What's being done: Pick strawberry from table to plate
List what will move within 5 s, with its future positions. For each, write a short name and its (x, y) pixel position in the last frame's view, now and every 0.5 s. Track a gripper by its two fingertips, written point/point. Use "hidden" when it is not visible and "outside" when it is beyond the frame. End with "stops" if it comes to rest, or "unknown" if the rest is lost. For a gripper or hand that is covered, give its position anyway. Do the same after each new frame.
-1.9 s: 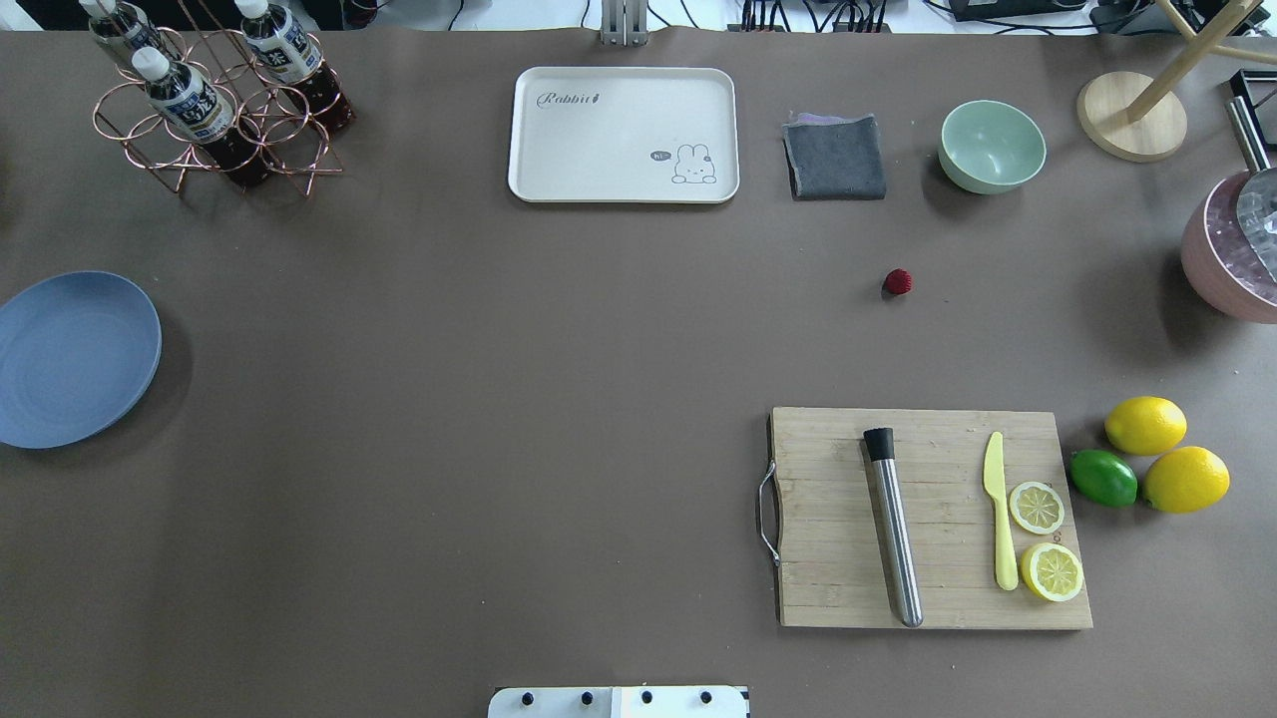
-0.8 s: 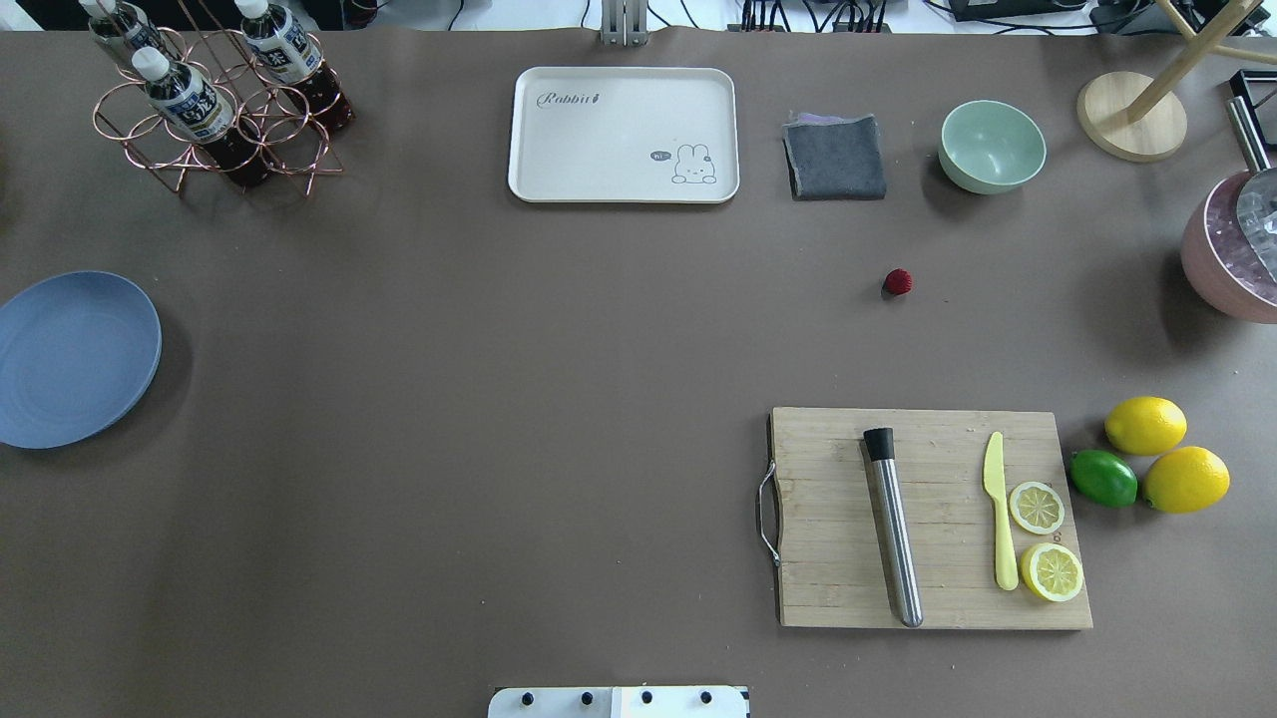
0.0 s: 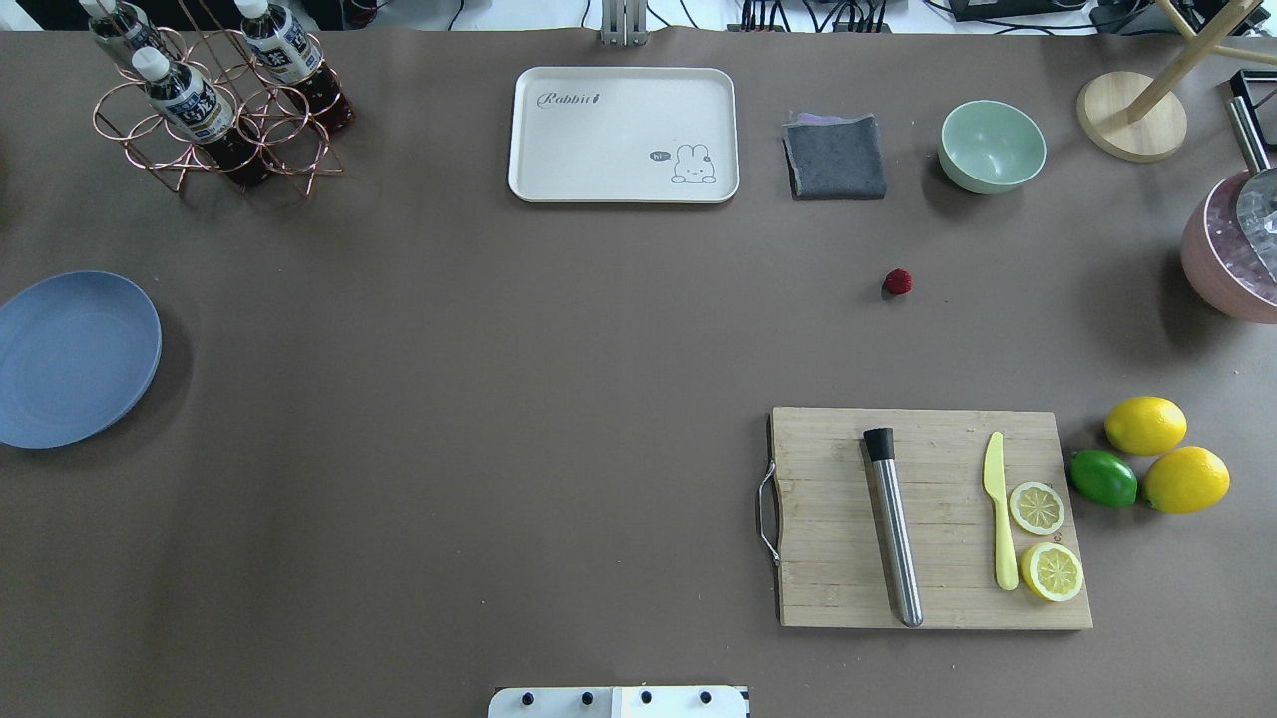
robot's left gripper: outside outside outside outside outside outside outside outside outside outside outside/(12, 347)
robot's right gripper: outside outside outside outside outside outside (1197, 236)/(1270, 217) (1056, 254)/(1129, 241) (1013, 272)/(1084, 257) (997, 283)/(1066, 268) (980, 288)/(1046, 273)

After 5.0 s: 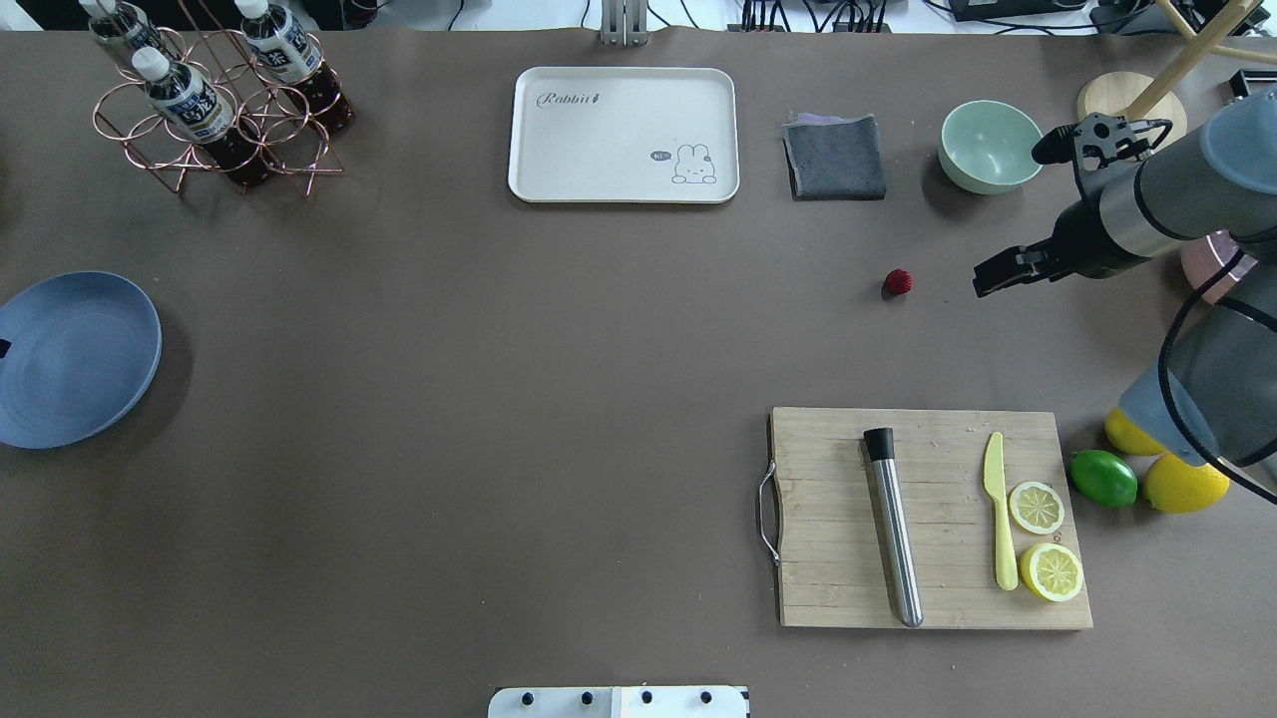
blue plate: (66, 359) (73, 364) (173, 338) (284, 307) (503, 327) (621, 374) (635, 359) (624, 346) (610, 333) (601, 325) (601, 325)
robot's left gripper: outside/(12, 347) (14, 344)/(16, 345) (68, 310)/(71, 311) (214, 303)/(216, 303) (427, 331)/(429, 331) (529, 383)/(532, 383) (549, 375)/(552, 375) (508, 334)/(521, 332) (480, 333)/(539, 324) stops
robot's right gripper: (980, 288)/(1046, 273) (973, 285)/(1039, 271) (972, 286)/(1038, 271) (949, 268)/(1014, 261) (907, 242)/(971, 239) (900, 255)/(963, 253) (887, 265)/(950, 264) (881, 269)/(944, 267) (877, 283)/(934, 281) (876, 283)/(923, 281) (885, 284)/(919, 282)

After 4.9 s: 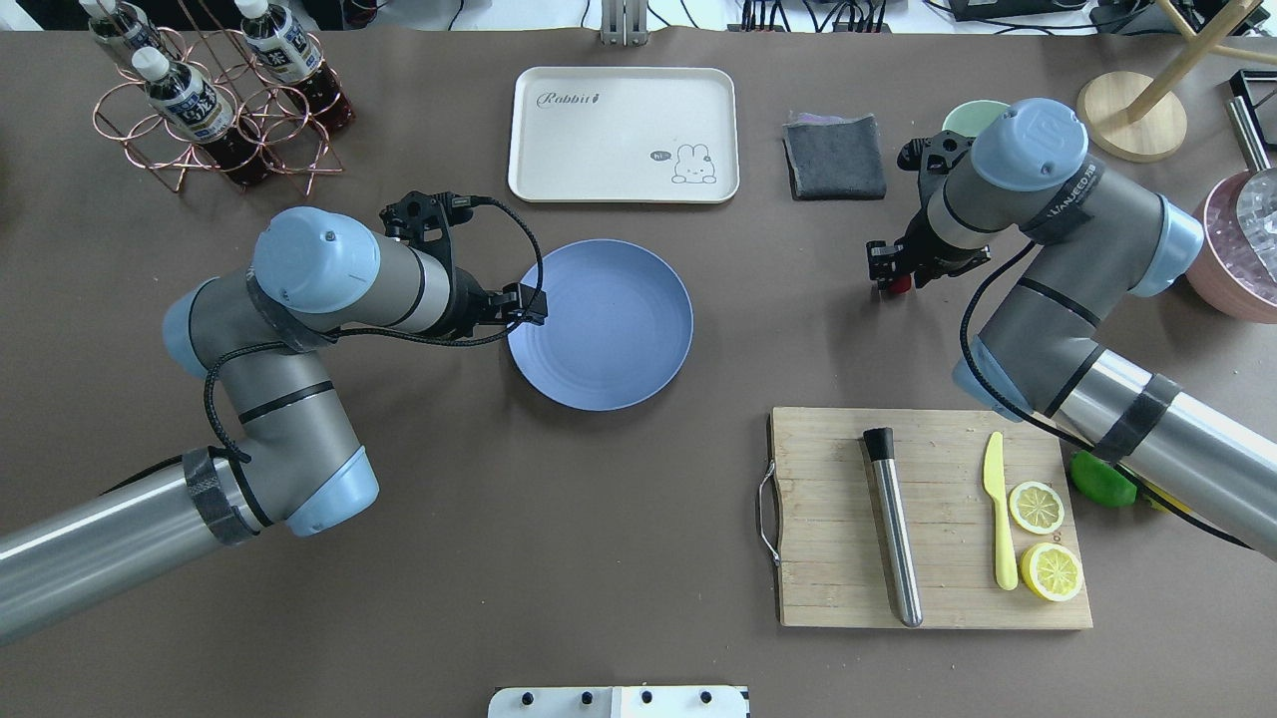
red strawberry: (898, 283) (885, 274) (856, 265) (768, 267) (667, 290) hidden hidden hidden hidden (599, 323) (599, 323)
robot's left gripper: (476, 328)/(541, 319) (424, 284)/(489, 275) (186, 206)/(252, 211) outside outside outside outside outside outside outside outside
robot's right gripper: (879, 282)/(920, 280) (886, 282)/(908, 281) (835, 264)/(858, 266) (715, 271)/(739, 275) (624, 300)/(649, 304) (600, 304)/(625, 308) (590, 321)/(614, 324) (588, 327)/(613, 330) (576, 322)/(628, 327) (582, 257)/(655, 267) (769, 177)/(847, 179)

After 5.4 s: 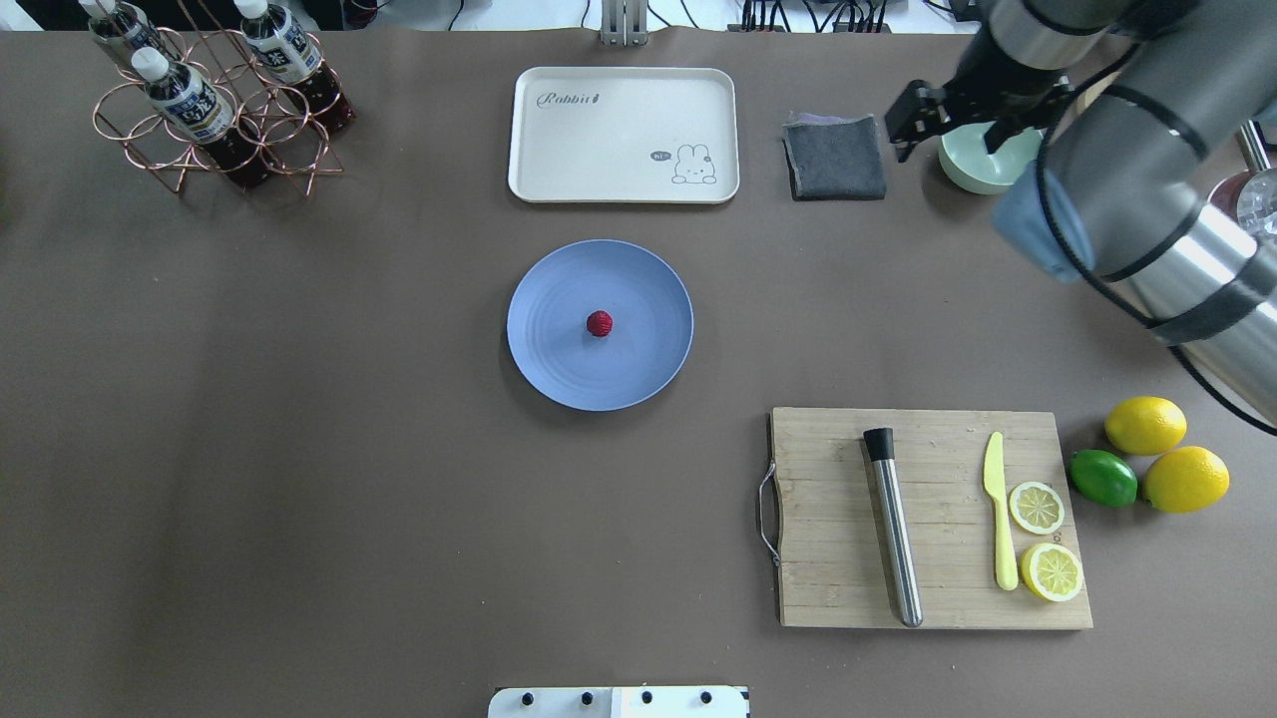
robot's right gripper: (1007, 154)/(1091, 138) outside outside outside outside outside outside outside outside stops

